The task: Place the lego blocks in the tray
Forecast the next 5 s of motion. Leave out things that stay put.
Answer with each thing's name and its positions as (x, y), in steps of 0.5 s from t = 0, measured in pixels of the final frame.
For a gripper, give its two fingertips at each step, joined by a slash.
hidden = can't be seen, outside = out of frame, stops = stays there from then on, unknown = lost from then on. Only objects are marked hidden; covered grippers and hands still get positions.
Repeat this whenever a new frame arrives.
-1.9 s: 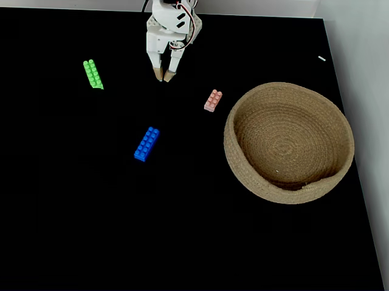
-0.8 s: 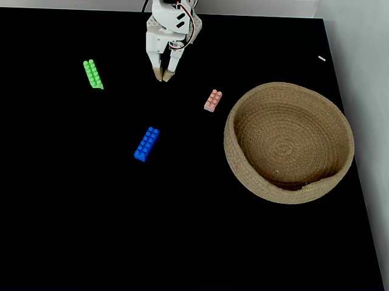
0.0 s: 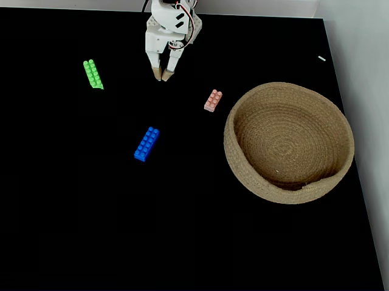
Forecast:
pink lego block: (213, 101) (213, 101) (213, 101) (213, 101) (213, 101) (213, 101) (213, 101) (213, 101) (209, 95) (227, 92) (260, 121)
white robot gripper: (159, 80)/(164, 81) (159, 80)/(164, 81) (159, 89)/(169, 90) (177, 85)/(201, 88) (189, 87)/(214, 93) (192, 92)/(218, 99) (196, 96)/(222, 104) (199, 98)/(222, 107) (201, 95)/(218, 102) (219, 94)/(236, 98) (249, 108)/(281, 105)

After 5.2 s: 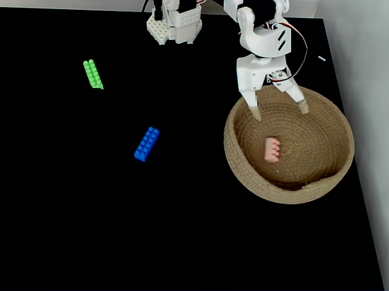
pink lego block: (272, 150) (289, 156) stops
blue lego block: (146, 144) (146, 144) (146, 144) (144, 144) (141, 144) (141, 143) (167, 134) (262, 104) (278, 128) stops
white robot gripper: (260, 120)/(305, 113) (203, 116)/(236, 122) (126, 129)/(155, 141) (129, 133)/(152, 144) (131, 137)/(150, 146) (136, 140)/(151, 147) (159, 132)/(177, 138) (252, 105)/(272, 104) (269, 112)/(311, 98) (231, 106)/(274, 97) (168, 85)/(208, 86)

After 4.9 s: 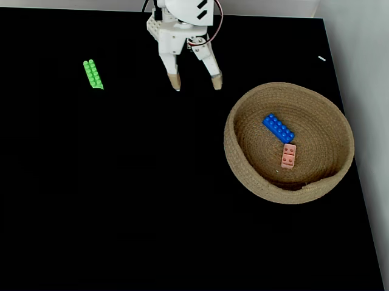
green lego block: (93, 75) (93, 75) (93, 75) (93, 75) (93, 75) (93, 75) (88, 76) (74, 81) (90, 105) (192, 119) (233, 136)
white robot gripper: (178, 90)/(218, 90) (126, 66)/(167, 73) (112, 64)/(153, 71) (97, 62)/(140, 68) (83, 60)/(126, 65) (81, 69)/(121, 69) (78, 76)/(110, 74) (66, 80)/(85, 83) (82, 104)/(99, 109) (182, 120)/(203, 120) (233, 124)/(266, 119)

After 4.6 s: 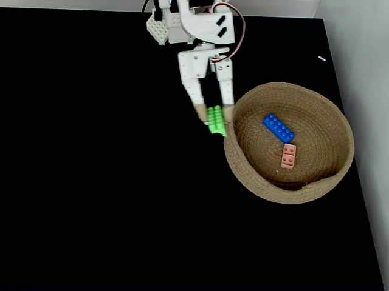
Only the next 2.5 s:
green lego block: (216, 121) (237, 140) (250, 152) stops
white robot gripper: (206, 123)/(229, 122) (239, 124)/(275, 118) (235, 120)/(273, 114) (173, 108)/(199, 109) (152, 95)/(174, 99) (158, 84)/(179, 87)

